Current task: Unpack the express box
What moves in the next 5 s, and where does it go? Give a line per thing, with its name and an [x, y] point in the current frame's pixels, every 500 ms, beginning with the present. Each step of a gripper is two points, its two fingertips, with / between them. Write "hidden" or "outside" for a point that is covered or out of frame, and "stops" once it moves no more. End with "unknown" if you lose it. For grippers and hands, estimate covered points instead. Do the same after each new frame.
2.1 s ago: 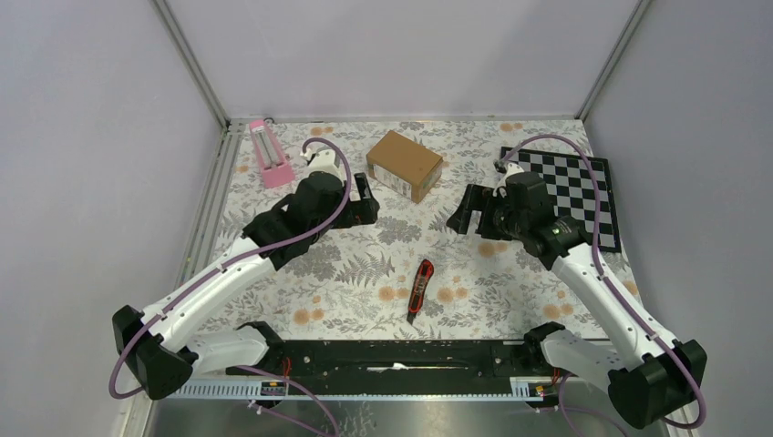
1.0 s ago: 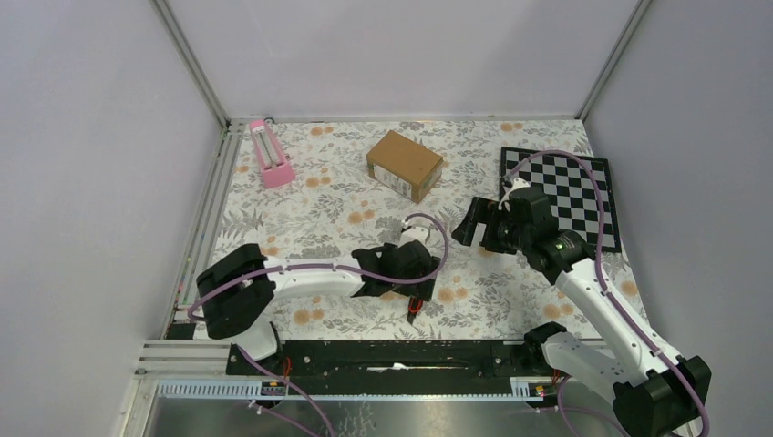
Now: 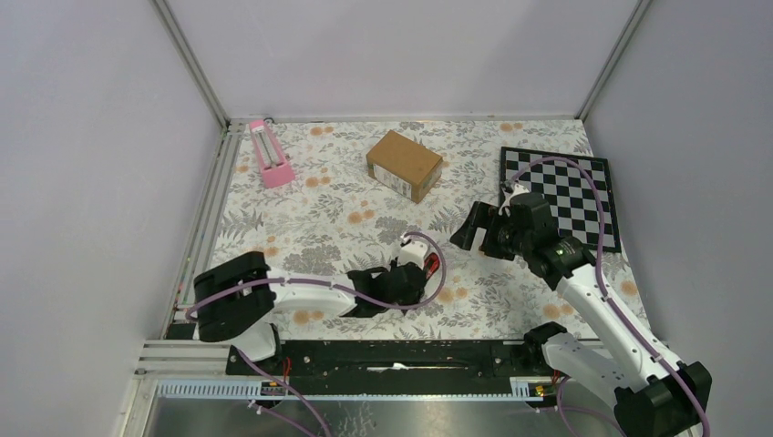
brown cardboard box: [405, 165] [405, 165] [405, 165] [405, 165] [405, 165] [405, 165] [405, 165] [405, 165] [405, 165] [407, 182] [413, 214]
red utility knife: [422, 278] [439, 244] [456, 250] [459, 251] [459, 249] [472, 233] [486, 217] [493, 212] [495, 213] [496, 216] [495, 221]
robot's left gripper: [414, 287]/[422, 290] [430, 258]/[438, 264] [438, 261]/[444, 269] [439, 258]/[444, 268] [441, 253]/[446, 263] [418, 218]/[439, 244] [381, 149]/[411, 142] [393, 126]/[418, 117] [385, 121]/[407, 120] [392, 139]/[404, 140] [398, 166]/[416, 168]
robot's right gripper: [452, 238]/[481, 245] [438, 244]/[462, 249] [436, 245]/[456, 249] [438, 241]/[454, 243] [442, 242]/[451, 244] [453, 230]/[458, 230] [478, 207]/[484, 208] [486, 202]/[493, 203] [491, 207]/[497, 209] [490, 208]/[497, 209] [491, 215]/[497, 216]

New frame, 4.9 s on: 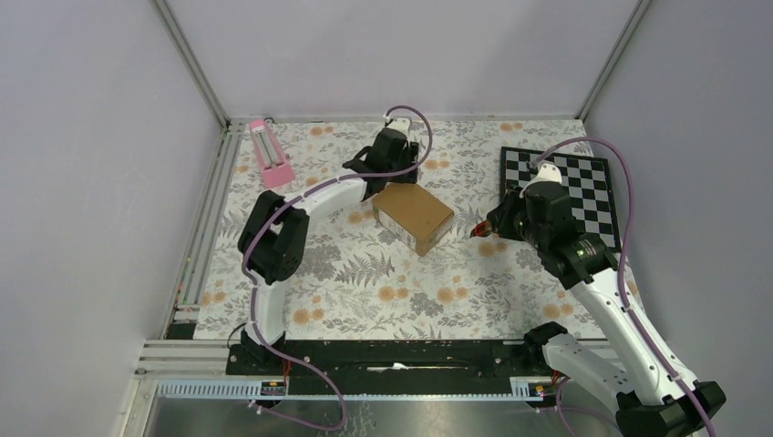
brown cardboard box: [413, 214] [413, 214] [413, 214] [413, 214] [413, 214] [413, 214] [410, 215] [390, 232] [390, 232] [390, 232] [422, 254]
red utility knife: [495, 221] [496, 219] [496, 218] [496, 217] [496, 217] [494, 216] [494, 216] [490, 215] [480, 222] [469, 233] [477, 224]
robot's left gripper: [399, 168]/[415, 170] [385, 176]/[399, 174] [381, 222]/[395, 217] [383, 214]/[396, 206] [372, 231]/[382, 224] [374, 219]/[391, 207] [379, 224]/[389, 214] [361, 255]/[370, 246] [343, 224]/[355, 215] [342, 202]/[354, 195] [374, 231]/[387, 226]
robot's right gripper: [490, 215]/[497, 216] [493, 214]/[500, 215] [490, 211]/[496, 212] [489, 211]/[496, 212] [489, 210]/[496, 211] [488, 209]/[495, 211] [488, 209]/[495, 211] [485, 209]/[491, 210] [475, 215]/[481, 216] [463, 228]/[470, 229] [474, 218]/[481, 218]

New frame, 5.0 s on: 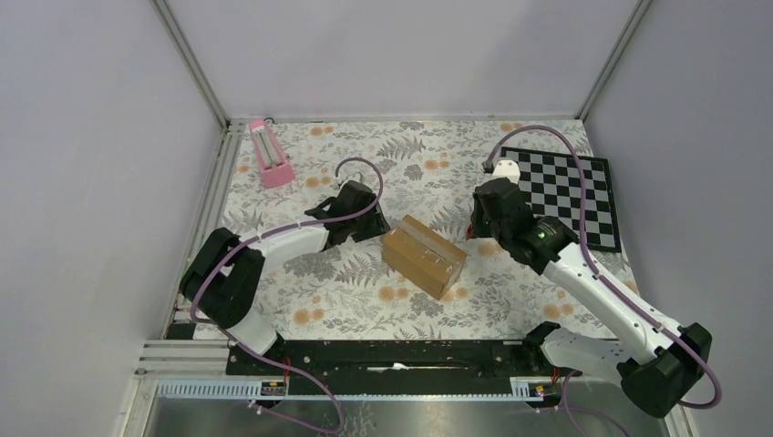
brown cardboard box: [424, 256] [424, 260] [412, 267] stops
red utility knife: [477, 223] hidden [446, 243] [437, 221] [409, 213] [402, 218] [402, 221] [402, 221] [402, 223] stops
robot's left gripper: [375, 232]/[388, 227] [358, 220]/[379, 213] [363, 256]/[383, 248] [372, 257]/[387, 245] [376, 256]/[388, 245] [377, 254]/[388, 245] [377, 254]/[388, 245] [377, 254]/[388, 245] [377, 256]/[389, 246] [368, 256]/[386, 242] [370, 248]/[390, 235]
robot's right gripper: [474, 217]/[481, 217] [457, 222]/[464, 221] [443, 246]/[450, 245] [439, 212]/[446, 210] [403, 207]/[410, 204] [398, 213]/[404, 209] [398, 216]/[404, 213] [398, 217]/[404, 214] [398, 221]/[405, 217] stops

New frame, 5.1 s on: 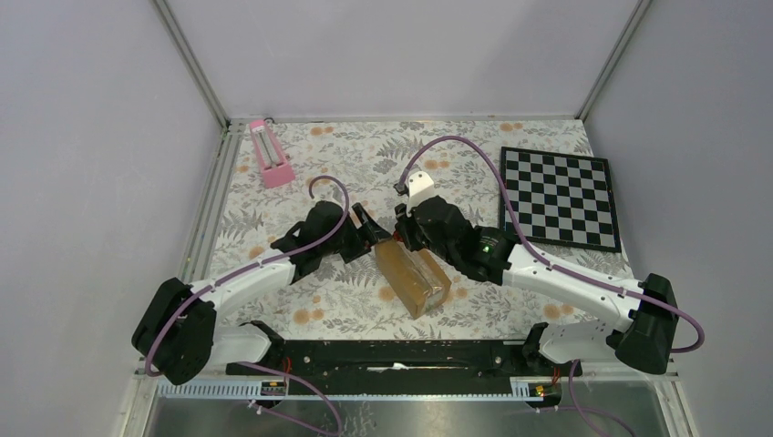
robot's left gripper: [371, 248]/[390, 236] [374, 250]/[389, 237] [374, 253]/[388, 238] [373, 253]/[387, 238] [355, 250]/[379, 231] [360, 237]/[386, 225] [362, 244]/[386, 233] [368, 239]/[386, 233] [370, 233]/[386, 232] stops

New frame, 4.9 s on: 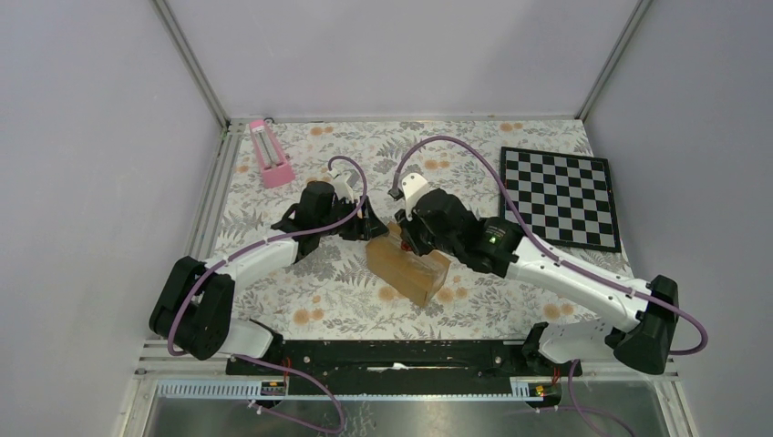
brown cardboard box: [408, 264] [408, 264] [408, 264] [409, 264] [409, 263] [409, 263] [411, 265] [411, 267] [402, 261] [393, 251] [394, 250]
red utility knife: [411, 238] [417, 240] [420, 243] [423, 244] [428, 246] [432, 249] [435, 251] [435, 254] [425, 249] [411, 240] [410, 240]
robot's left gripper: [371, 228]/[386, 229] [371, 228]/[386, 229] [371, 227]/[386, 228] [372, 226]/[387, 227] [373, 225]/[388, 225] [372, 224]/[387, 225] [372, 224]/[387, 224] [350, 210]/[372, 207] [353, 217]/[380, 212] [358, 241]/[383, 225] [364, 249]/[386, 229]
robot's right gripper: [404, 235]/[409, 231] [409, 239]/[415, 234] [413, 242]/[418, 237] [416, 242]/[421, 238] [423, 248]/[428, 243] [425, 249]/[431, 245] [429, 250]/[435, 245] [429, 253]/[435, 249] [418, 245]/[424, 241] [403, 235]/[409, 231] [402, 235]/[408, 231]

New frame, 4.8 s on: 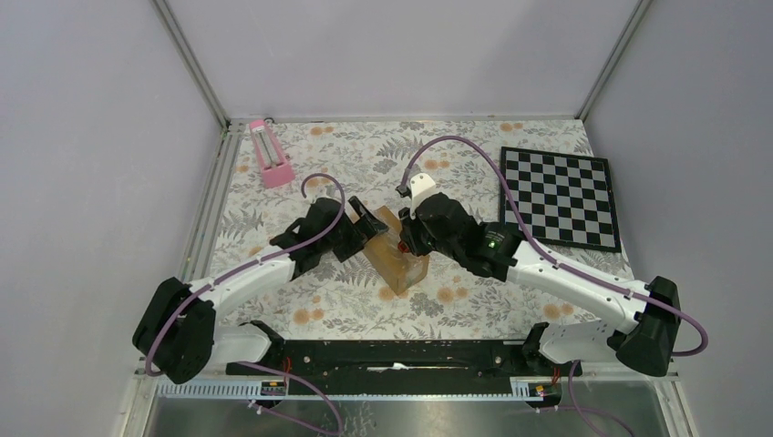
red utility knife: [411, 240] [409, 239] [411, 238] [413, 238] [420, 241] [421, 243] [423, 244] [424, 245] [426, 247] stops
robot's right gripper: [403, 235]/[409, 231] [402, 234]/[408, 230] [404, 233]/[410, 229] [406, 232]/[412, 229] [413, 237]/[419, 233] [414, 239]/[420, 235] [416, 240]/[422, 237] [418, 244]/[424, 240] [420, 244]/[426, 241] [422, 246]/[429, 243] [425, 249]/[432, 246]

